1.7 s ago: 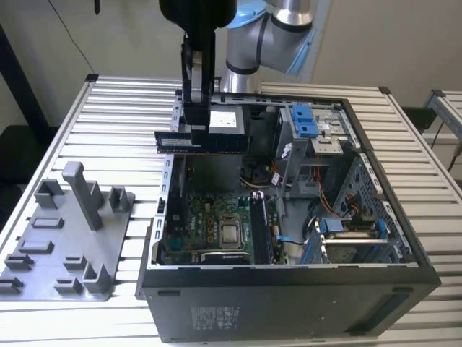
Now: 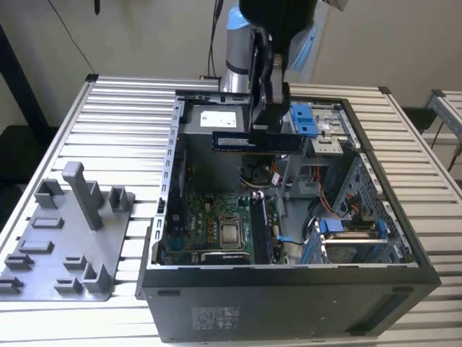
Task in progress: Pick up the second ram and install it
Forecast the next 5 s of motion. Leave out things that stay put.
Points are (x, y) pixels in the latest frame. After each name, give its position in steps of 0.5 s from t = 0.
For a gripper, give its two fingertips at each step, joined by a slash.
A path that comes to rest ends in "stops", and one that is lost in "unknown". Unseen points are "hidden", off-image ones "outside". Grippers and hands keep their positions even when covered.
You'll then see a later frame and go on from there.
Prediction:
blue RAM stick: (258, 142) (268, 142) (278, 142) (288, 142) (289, 140) (288, 137) (286, 128) (283, 118) (281, 110) (279, 104) (279, 102)
gripper: (251, 160)/(252, 162) (271, 158)/(271, 161) (290, 157)/(290, 159) (293, 157)/(294, 159) (294, 157)/(294, 159) (293, 153)/(293, 155) (290, 142)/(290, 144) (287, 133)/(287, 135) (284, 124)/(285, 126) (282, 117)/(283, 119) (282, 114)/(282, 116)

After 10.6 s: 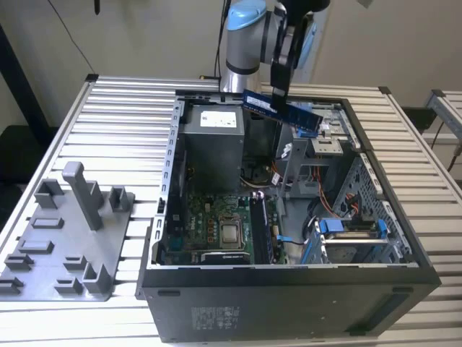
blue RAM stick: (282, 111) (282, 113) (282, 115) (282, 115) (282, 116) (282, 117) (282, 119) (282, 120) (282, 122) stops
gripper: (284, 122)/(283, 124) (284, 123)/(283, 125) (284, 124)/(283, 126) (284, 125)/(283, 127) (284, 126)/(283, 127) (284, 126)/(283, 128) (285, 127)/(283, 128) (285, 128)/(284, 129) stops

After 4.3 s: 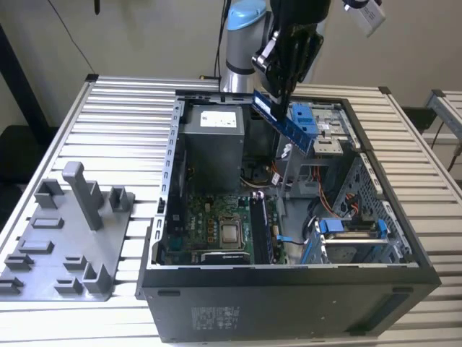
blue RAM stick: (282, 122) (281, 124) (281, 125) (281, 127) (280, 128) (279, 131) (279, 134) (278, 137) (277, 140) (276, 142) (276, 145)
gripper: (286, 130)/(284, 131) (286, 131)/(284, 132) (286, 133)/(284, 134) (286, 134)/(284, 135) (286, 136)/(284, 136) (285, 139)/(283, 140) (285, 142)/(283, 142) (285, 144)/(282, 144) (284, 146)/(282, 146) (284, 148)/(282, 148) (284, 150)/(282, 151)

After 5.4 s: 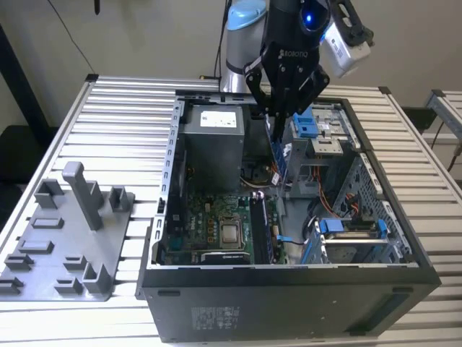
blue RAM stick: (276, 147) (276, 148) (276, 149) (275, 153) (274, 157) (274, 159) (273, 161) (272, 162) (272, 166) (271, 171) (271, 175)
gripper: (284, 152)/(281, 152) (284, 153)/(281, 153) (284, 153)/(281, 153) (283, 157)/(281, 157) (282, 162)/(280, 162) (281, 165)/(279, 165) (281, 166)/(279, 166) (281, 166)/(279, 166) (281, 169)/(278, 169) (280, 173)/(278, 173) (279, 177)/(277, 177)

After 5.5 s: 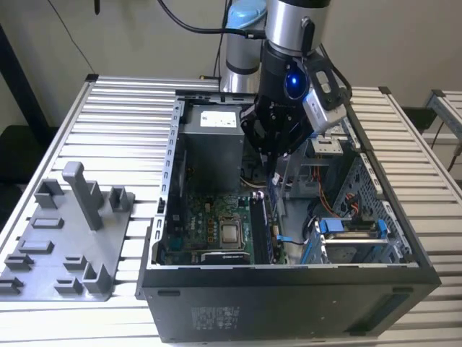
blue RAM stick: (270, 180) (269, 184) (268, 187) (267, 191) (265, 195) (265, 199) (264, 202) (263, 205) (263, 209) (261, 213) (261, 217)
gripper: (278, 181)/(276, 181) (277, 184)/(275, 184) (275, 187)/(273, 187) (274, 189)/(272, 189) (273, 193)/(271, 193) (273, 196)/(271, 196) (272, 199)/(270, 200) (271, 203)/(269, 203) (271, 207)/(269, 207) (271, 211)/(269, 211) (270, 214)/(268, 214)

